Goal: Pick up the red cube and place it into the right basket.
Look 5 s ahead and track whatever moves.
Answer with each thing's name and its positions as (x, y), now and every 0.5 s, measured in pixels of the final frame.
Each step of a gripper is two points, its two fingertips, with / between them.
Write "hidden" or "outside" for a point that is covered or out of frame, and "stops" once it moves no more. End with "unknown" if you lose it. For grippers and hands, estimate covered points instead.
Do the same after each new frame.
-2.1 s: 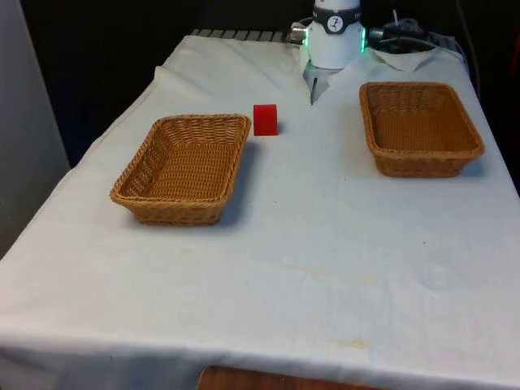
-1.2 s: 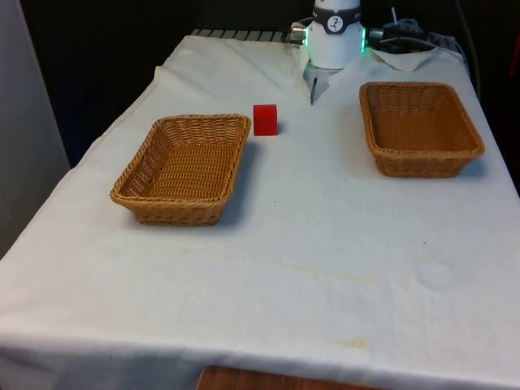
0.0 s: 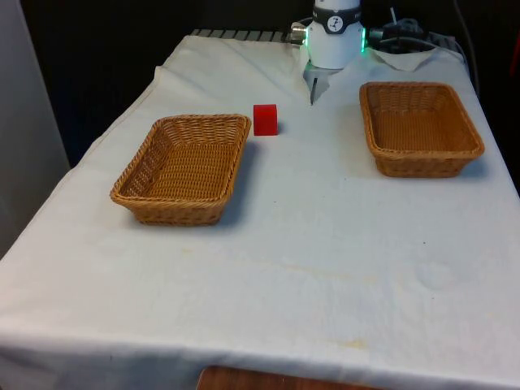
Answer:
black two-finger gripper: outside outside outside outside (261, 64)/(309, 64) (249, 80)/(295, 82) (240, 91)/(285, 94) (241, 96)/(286, 100) (243, 100)/(288, 104) (248, 102)/(293, 105) (246, 106)/(291, 110)

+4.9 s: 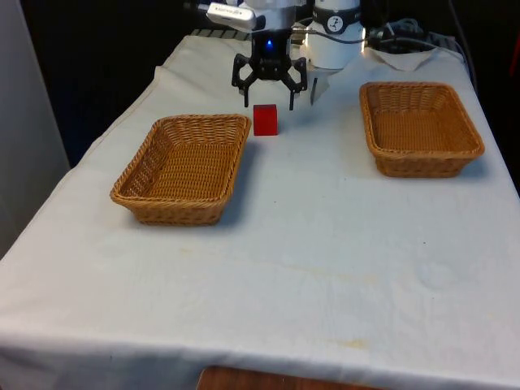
red cube: (265, 119) (265, 119) (265, 119) (266, 119) (266, 116) (262, 106) (256, 94) (248, 84) (238, 87) (228, 102) (218, 125)
black two-finger gripper: (246, 106)/(291, 109) (247, 109)/(292, 112) (245, 112)/(288, 116) (248, 116)/(285, 119) (252, 115)/(279, 118) (248, 106)/(276, 108) (242, 93)/(271, 95) (234, 84)/(264, 84) (224, 87)/(255, 87) (214, 102)/(245, 102) (204, 124)/(236, 125)

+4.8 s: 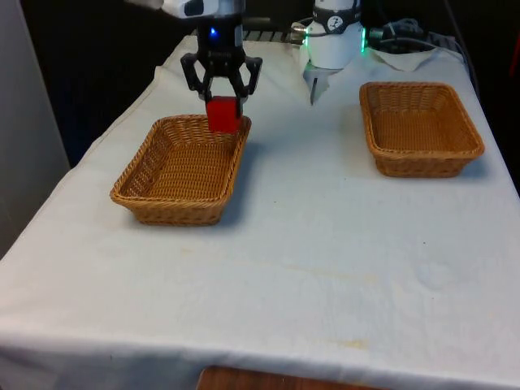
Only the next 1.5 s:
red cube: (223, 115) (212, 140) (215, 155) (215, 155)
black two-finger gripper: (208, 114)/(240, 115) (198, 138)/(230, 140) (188, 135)/(238, 141) (186, 122)/(236, 126)

